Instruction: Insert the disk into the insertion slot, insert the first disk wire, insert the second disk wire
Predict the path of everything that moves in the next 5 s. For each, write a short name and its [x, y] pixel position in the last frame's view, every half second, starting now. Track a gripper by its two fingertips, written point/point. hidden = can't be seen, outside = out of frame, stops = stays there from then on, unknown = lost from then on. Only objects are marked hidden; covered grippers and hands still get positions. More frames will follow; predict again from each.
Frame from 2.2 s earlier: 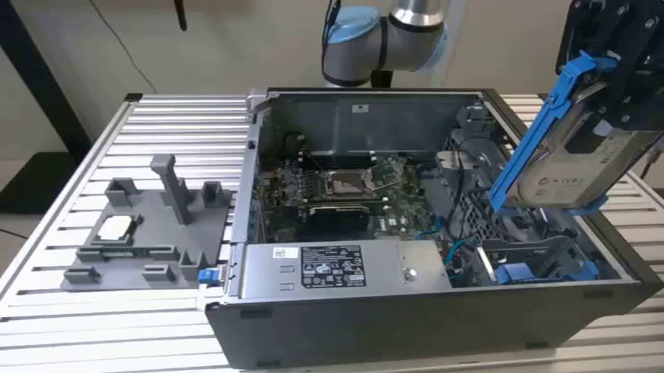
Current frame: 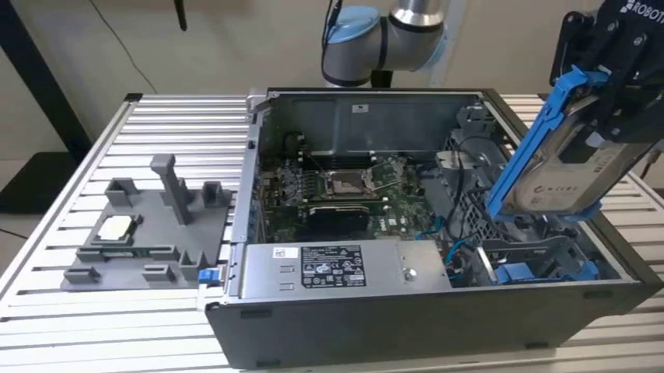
hard disk in blue caddy: [581, 149] [578, 154] [575, 159] [573, 164] [572, 169] [572, 177] [572, 185] [570, 193] [567, 199] [566, 202] [565, 205]
gripper: [555, 144]/[570, 159] [553, 148]/[568, 164] [551, 152]/[566, 168] [550, 157]/[564, 173] [550, 162]/[564, 178] [552, 168]/[566, 184] [552, 177]/[566, 193] [551, 184]/[565, 202] [549, 189]/[562, 207] stops

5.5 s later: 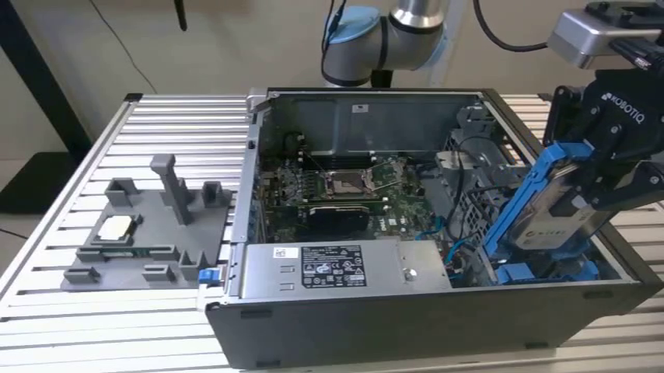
hard disk in blue caddy: [563, 207] [564, 207] [565, 206] [565, 207] [565, 208] [565, 208] [564, 209] [560, 214] [557, 219] [554, 224] [541, 240]
gripper: [547, 197]/[560, 214] [548, 198]/[560, 215] [549, 196]/[561, 213] [553, 190]/[566, 207] [552, 191]/[565, 208] [551, 194]/[564, 211] [548, 198]/[561, 215] [545, 203]/[557, 221] [541, 209]/[552, 226] [537, 215]/[548, 232] [534, 214]/[549, 236]

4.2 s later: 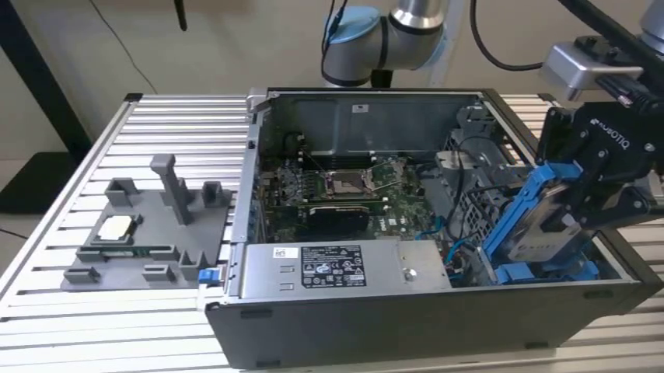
hard disk in blue caddy: [556, 221] [552, 226] [532, 253] [518, 273] stops
gripper: [539, 212]/[551, 229] [536, 217]/[547, 234] [535, 213]/[550, 236] [535, 204]/[554, 231] [530, 195]/[548, 222] [524, 188]/[542, 214] [516, 182]/[532, 208] [512, 178]/[527, 204] [512, 179]/[527, 205] [509, 177]/[524, 203] [511, 180]/[520, 196]

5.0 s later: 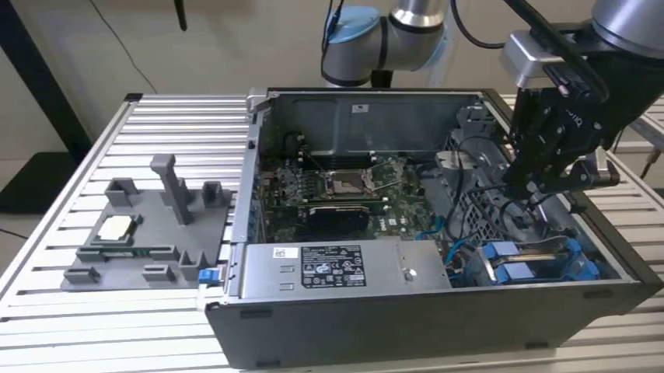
black disk wire: [496, 188] [496, 188] [496, 188] [496, 188] [496, 188] [497, 189] [499, 191] [503, 192] [507, 193] stops
gripper: [511, 180]/[520, 196] [513, 181]/[521, 196] [515, 185]/[519, 192] [515, 186]/[519, 192] [515, 186]/[518, 193] [516, 188]/[520, 195] [520, 192]/[524, 198] [526, 196]/[530, 203] [533, 201]/[537, 207] stops

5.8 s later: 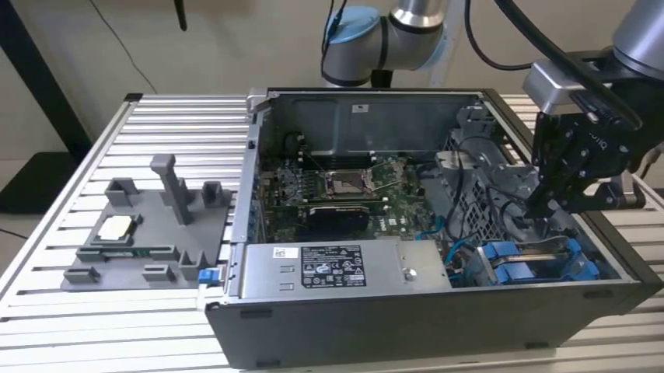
black disk wire: [509, 196] [510, 197] [513, 197] [516, 197] [519, 197] stops
gripper: [536, 207]/[540, 213] [539, 211]/[544, 217] [544, 216]/[548, 223] [546, 221]/[551, 228] [549, 225]/[554, 232] [549, 228]/[554, 235] [549, 231]/[554, 238] stops

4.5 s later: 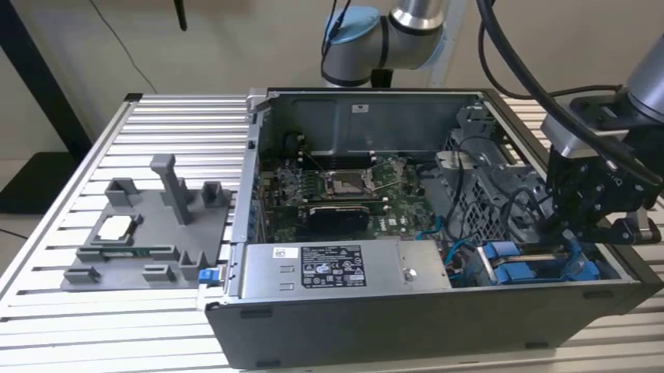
gripper: [551, 234]/[555, 241] [551, 235]/[555, 241] [550, 235]/[555, 242] [549, 238]/[553, 245] [547, 236]/[554, 248] [550, 231]/[558, 243] [555, 223]/[563, 235] [559, 214]/[568, 226] [560, 211]/[569, 223] stops

